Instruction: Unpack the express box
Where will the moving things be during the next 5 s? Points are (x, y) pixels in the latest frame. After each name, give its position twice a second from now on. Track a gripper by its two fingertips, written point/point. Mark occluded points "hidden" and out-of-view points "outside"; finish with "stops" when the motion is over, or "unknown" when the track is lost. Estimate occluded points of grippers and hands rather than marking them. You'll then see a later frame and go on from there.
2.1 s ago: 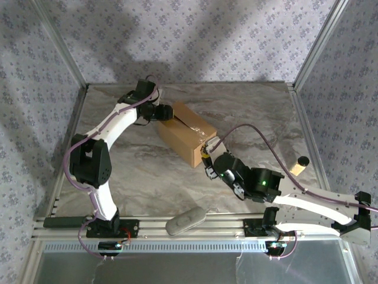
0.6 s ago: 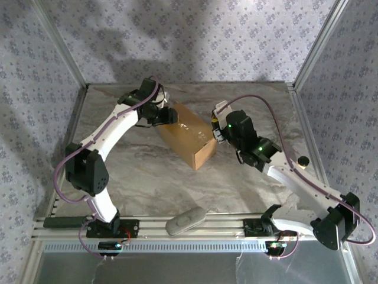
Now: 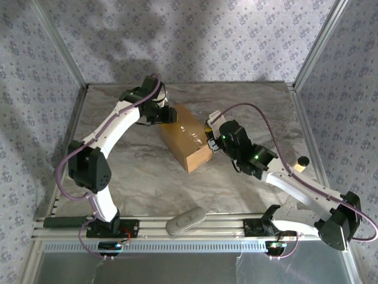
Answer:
yellow and black utility knife: (209, 131) (205, 135) (197, 138) (192, 140) (191, 143) (192, 144) (194, 147) (196, 149) stops
robot's right gripper: (209, 130)/(211, 128) (204, 133)/(206, 131) (196, 135)/(198, 134) (191, 138)/(193, 137) (191, 141)/(193, 140) (192, 141)/(194, 140) (192, 143)/(194, 142) (196, 147)/(198, 145) stops

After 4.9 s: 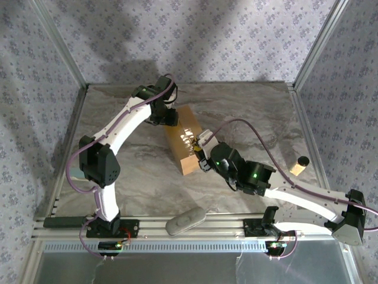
yellow and black utility knife: (198, 150) (200, 149) (199, 148) (199, 148) (202, 146) (211, 140) (220, 134) hidden hidden (239, 125) (239, 124)
robot's left gripper: (165, 123)/(174, 124) (166, 123)/(174, 124) (167, 123)/(176, 124) (169, 125)/(178, 125) (170, 125)/(178, 125) (170, 124)/(178, 125) (173, 123)/(182, 123) (169, 122)/(179, 123) (153, 130)/(163, 131) (149, 132)/(160, 132) (149, 131)/(160, 131)
robot's right gripper: (197, 148)/(199, 146) (198, 147)/(200, 145) (198, 146)/(201, 145) (198, 146)/(200, 144) (200, 144)/(202, 143) (207, 143)/(209, 142) (224, 129)/(226, 128) (238, 126)/(241, 125) (243, 121)/(245, 120) (245, 126)/(247, 125) (237, 128)/(245, 126)

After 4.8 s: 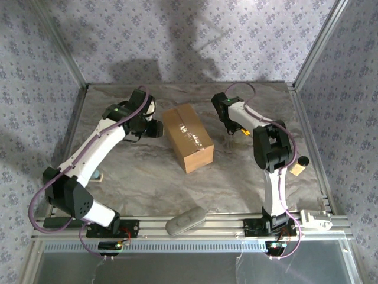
robot's left gripper: (149, 132)/(159, 132) (155, 132)/(165, 132) (164, 134)/(174, 133) (166, 133)/(176, 130) (167, 133)/(177, 131) (169, 132)/(178, 130) stops
robot's right gripper: (240, 128)/(246, 125) (227, 123)/(236, 121) (202, 114)/(218, 112) (188, 128)/(204, 123) (188, 129)/(203, 122) (191, 127)/(204, 120) (193, 125)/(207, 118) (195, 122)/(209, 116) (196, 121)/(210, 114) (198, 120)/(211, 113) (200, 118)/(214, 111)

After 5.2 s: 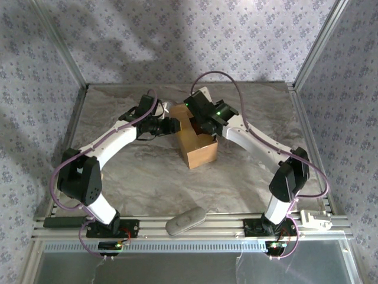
robot's left gripper: (171, 132)/(179, 130) (171, 131)/(179, 130) (170, 132)/(177, 130) (170, 130)/(179, 129) (172, 122)/(185, 122) (180, 119)/(193, 121) (180, 120)/(194, 123) (183, 123)/(196, 126) (180, 122)/(192, 126) (174, 120)/(187, 123) (163, 117)/(176, 120)
robot's right gripper: (205, 114)/(220, 108) (208, 113)/(223, 106) (217, 112)/(232, 108) (222, 122)/(237, 120) (226, 133)/(240, 134) (226, 134)/(241, 136) (225, 134)/(240, 135) stops

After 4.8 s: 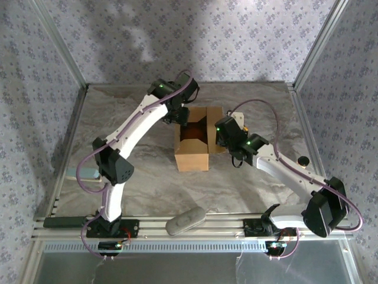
brown cardboard box: (197, 137) (193, 136) (190, 135) (187, 134) (179, 134) (172, 135) stops
orange-brown soft item: (193, 136) (191, 136) (189, 135) (186, 135) (178, 136) (173, 139) stops
robot's left gripper: (168, 117)/(180, 120) (156, 119)/(169, 121) (149, 128)/(162, 128) (151, 138)/(163, 137) (159, 153)/(171, 152) (151, 152)/(165, 151) (139, 134)/(152, 131) (137, 129)/(150, 126) (139, 134)/(151, 132) stops
robot's right gripper: (222, 134)/(238, 135) (221, 134)/(236, 135) (220, 135)/(235, 135) (214, 125)/(229, 124) (196, 110)/(209, 107) (184, 109)/(197, 105) (185, 107)/(202, 102) (180, 128)/(198, 122) (182, 133)/(199, 127) (180, 133)/(198, 128) (187, 130)/(206, 125)

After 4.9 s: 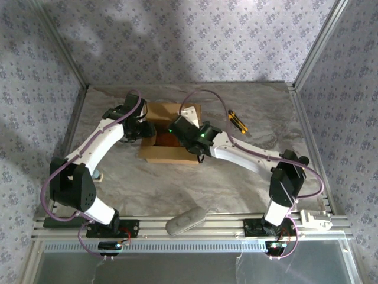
brown cardboard box: (171, 133) (170, 133) (170, 133) (169, 133) (169, 133) (169, 133) (169, 133) (169, 133) (167, 132) (164, 132) (163, 132)
robot's left gripper: (138, 135)/(150, 133) (136, 136)/(148, 133) (136, 136)/(149, 134) (146, 128)/(162, 128) (147, 130)/(161, 135) (141, 128)/(154, 135) (139, 126)/(151, 134) (142, 130)/(155, 137) (138, 128)/(151, 136) (135, 125)/(149, 132) (134, 123)/(147, 130)
robot's right gripper: (185, 132)/(203, 127) (202, 129)/(222, 126) (212, 138)/(230, 137) (209, 139)/(227, 137) (211, 137)/(230, 138) (210, 137)/(228, 137) (209, 137)/(228, 137) (209, 137)/(227, 137) (208, 138)/(226, 138) (208, 139)/(226, 138) (203, 133)/(222, 131)

